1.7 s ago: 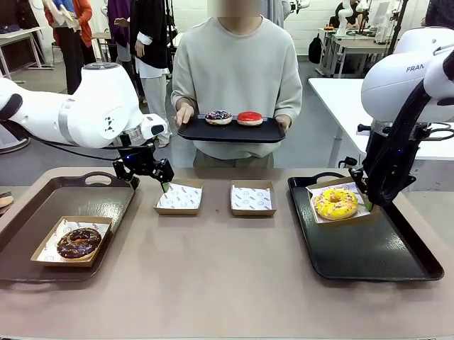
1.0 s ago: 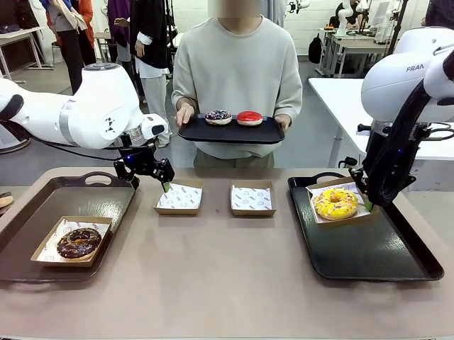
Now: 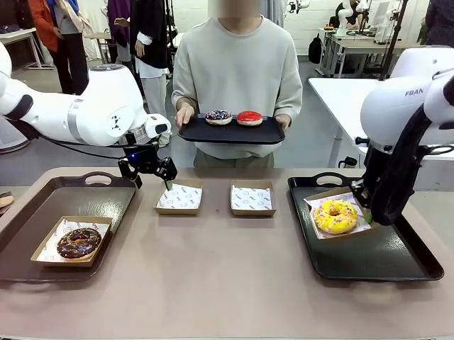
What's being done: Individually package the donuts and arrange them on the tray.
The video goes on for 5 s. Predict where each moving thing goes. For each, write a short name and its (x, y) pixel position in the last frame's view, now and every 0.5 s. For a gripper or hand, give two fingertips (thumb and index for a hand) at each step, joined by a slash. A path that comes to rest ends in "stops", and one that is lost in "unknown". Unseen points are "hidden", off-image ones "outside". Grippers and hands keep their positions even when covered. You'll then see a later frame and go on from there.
yellow sprinkled donut: (336, 216) (337, 229) (338, 238) (337, 239) (336, 240) stops
paper-lined cardboard box: (341, 214) (344, 227) (345, 235) (344, 237) (343, 239) stops
paper-lined cardboard box: (179, 198) (179, 198) (179, 198) (179, 198) (179, 198) (179, 198) (176, 198) (178, 197) (181, 180) (184, 157) (184, 154)
hand on the left: (186, 123)/(179, 127) (186, 121)/(179, 127) (187, 121)/(180, 127) (188, 121)/(180, 127) (188, 121)/(179, 127) (189, 121)/(179, 127) (189, 121)/(180, 127) (189, 121)/(180, 127) (188, 119)/(179, 124) (190, 115)/(184, 117) (204, 106)/(215, 96)
robot's left gripper: (169, 189)/(141, 187) (169, 186)/(142, 186) (172, 191)/(145, 191) (171, 194)/(144, 194) (166, 197)/(151, 197) (166, 196)/(150, 196) (160, 197)/(158, 197) (159, 197)/(159, 197) (163, 176)/(163, 176) (164, 152)/(163, 152) (165, 150)/(164, 150)
robot's right gripper: (371, 221)/(370, 221) (373, 234)/(372, 234) (373, 243)/(372, 243) (371, 245)/(371, 245) (383, 245)/(357, 243) (388, 243)/(352, 240) (389, 243)/(352, 240) (389, 241)/(352, 237) (405, 214)/(373, 197) outside outside

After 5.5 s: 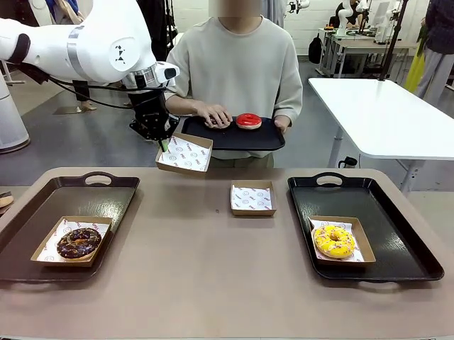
paper-lined cardboard box: (184, 154) (184, 154) (184, 156) (184, 157) (184, 157) (184, 157) (179, 155) (150, 150) (109, 153) (84, 167) (84, 173)
chocolate donut with pink and white sprinkles: (218, 121) (207, 113) (191, 145) (189, 154) (189, 155) (190, 155) (185, 154) (156, 150) (117, 154) (93, 167) (92, 173)
red glazed donut: (248, 121) (249, 121) (250, 120) (246, 120) (242, 120) (237, 120) (236, 119) (238, 118) (244, 116) stops
small black serving tray: (233, 134) (233, 133) (234, 134) (230, 133) (225, 133) (220, 132) (219, 131) (221, 130) (227, 127) stops
hand on the left: (211, 125)/(231, 120) (195, 115)/(221, 113) (195, 142)/(211, 144) (189, 140)/(196, 145) (181, 130)/(180, 136) (174, 121)/(167, 129) (174, 120)/(166, 128) (174, 123)/(168, 128) (181, 120)/(175, 125) stops
hand on the right: (282, 130)/(283, 135) (282, 129)/(283, 135) (282, 128)/(284, 133) (279, 128)/(281, 133) (274, 128)/(276, 134) (270, 128)/(271, 134) (269, 127)/(271, 132) (272, 127)/(273, 132) (277, 125)/(279, 130) stops
robot's left gripper: (164, 150)/(164, 150) (164, 150)/(164, 150) (164, 150)/(164, 150) (164, 150)/(164, 150) (164, 150)/(164, 150) (164, 150)/(164, 150) (164, 150)/(164, 150) (132, 141)/(132, 141) (87, 149)/(87, 149) (63, 166)/(63, 166) (63, 175)/(63, 175)
robot's right gripper: outside outside outside outside outside outside outside (425, 175)/(410, 147) (369, 157)/(343, 139) (331, 166)/(302, 156) (326, 177)/(297, 169)

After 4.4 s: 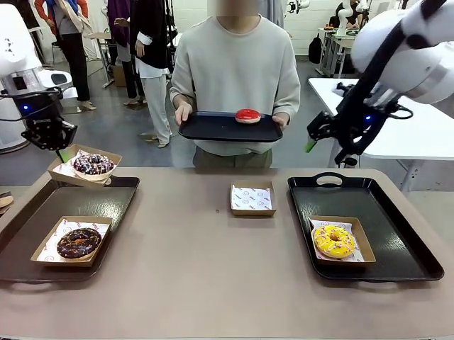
paper-lined cardboard box: (84, 166) (84, 172) (83, 177) (83, 178) (80, 181) (78, 185) (80, 189) (84, 190) stops
chocolate donut with pink and white sprinkles: (94, 166) (93, 172) (92, 177) (92, 178) (89, 181) (86, 185) (88, 188) (92, 189) stops
robot's left gripper: (65, 162)/(65, 163) (62, 175)/(62, 175) (64, 175)/(64, 175) (64, 175)/(64, 175) (62, 178)/(62, 178) (57, 183)/(56, 183) (61, 187)/(60, 187) (64, 188)/(64, 188) (67, 188)/(66, 188) (74, 188)/(62, 190) (73, 186)/(57, 188)
robot's right gripper: (335, 163)/(307, 151) (326, 177)/(297, 169) (326, 176)/(297, 168) (326, 176)/(297, 168) (313, 179)/(284, 176) (292, 179)/(263, 179) (282, 193)/(253, 192) (288, 193)/(259, 191) (287, 197)/(259, 195) (281, 200)/(261, 198) (276, 200)/(264, 199)

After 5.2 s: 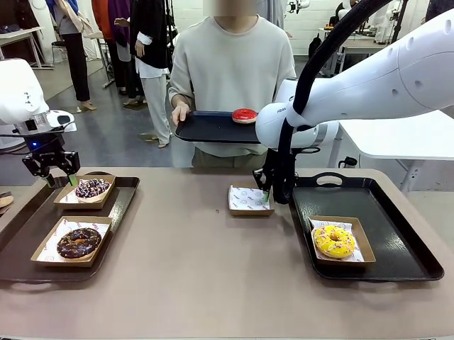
paper-lined cardboard box: (250, 198) (250, 181) (250, 163) (250, 146) (247, 142) (245, 143) (245, 143) (245, 143) (245, 145) (249, 144) (254, 143)
red glazed donut: (245, 116) (244, 116) (244, 115) (243, 115) (243, 115) (242, 117) (240, 114) (237, 118) (241, 140) (245, 144) (249, 144)
small black serving tray: (227, 127) (227, 127) (226, 127) (226, 127) (226, 127) (225, 129) (225, 131) (225, 130) (226, 131) (221, 132) (216, 133)
hand on the left: (182, 120)/(175, 125) (182, 119)/(175, 124) (182, 118)/(175, 124) (182, 117)/(175, 124) (200, 111)/(203, 110) (226, 113)/(240, 105) (235, 118)/(253, 112) (226, 123)/(251, 115) (227, 148)/(257, 139) (206, 143)/(223, 139) (179, 131)/(179, 134)
robot's left gripper: (76, 183)/(49, 186) (76, 183)/(47, 185) (70, 176)/(45, 186) (11, 162)/(2, 191) outside outside stops
robot's right gripper: (270, 200)/(269, 200) (270, 200)/(269, 200) (269, 179)/(268, 179) (273, 145)/(273, 145) (269, 141)/(268, 141) stops

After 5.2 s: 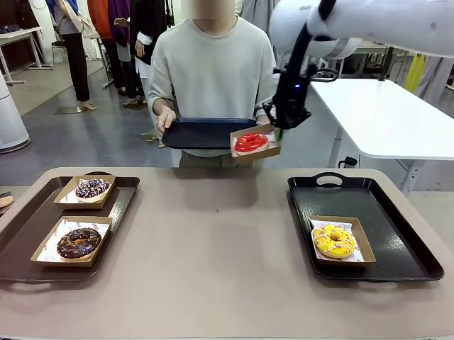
paper-lined cardboard box: (255, 143) (309, 157) (340, 168) (335, 173) (331, 178) (328, 184) (325, 189) (324, 193) stops
red glazed donut: (251, 144) (303, 159) (333, 170) (329, 176) (326, 181) (323, 186) (320, 192) (319, 195) stops
small black serving tray: (214, 134) (212, 133) (223, 129) (252, 121) (281, 115) (304, 114) (328, 114) (353, 117) (381, 127) (387, 129) (387, 130)
hand on the left: (167, 127)/(162, 132) (164, 125)/(159, 131) (175, 123)/(171, 129) (209, 120)/(207, 127) (244, 118)/(244, 125) (282, 121)/(284, 128) (320, 124)/(324, 130) (356, 129)/(361, 134) (387, 136)/(393, 140) (392, 138)/(399, 143) (392, 138)/(398, 143)
hand on the right: (260, 125)/(265, 132) (261, 126)/(264, 133) (266, 122)/(269, 127) (280, 110)/(285, 112) (293, 100)/(300, 100) (306, 100)/(313, 99) (318, 99)/(326, 98) (326, 99)/(333, 97) outside outside (357, 113)/(363, 113)
robot's right gripper: (277, 140)/(277, 140) (348, 150)/(348, 150) (363, 168)/(363, 168) (354, 177)/(353, 177) (355, 175)/(354, 175) (348, 185)/(348, 185) (346, 190)/(346, 190) (358, 188)/(334, 187) (357, 189)/(335, 188) (363, 188)/(333, 186) (371, 193)/(343, 183)

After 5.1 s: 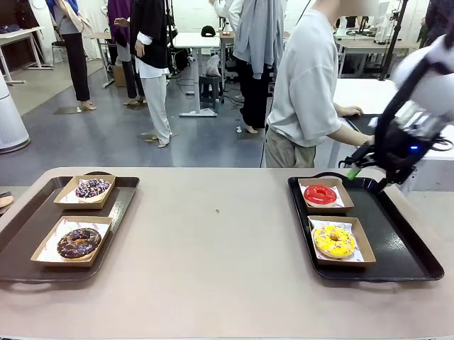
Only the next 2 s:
robot's right gripper: (377, 191)/(351, 178) (418, 196)/(411, 171) (417, 198)/(421, 171) stops

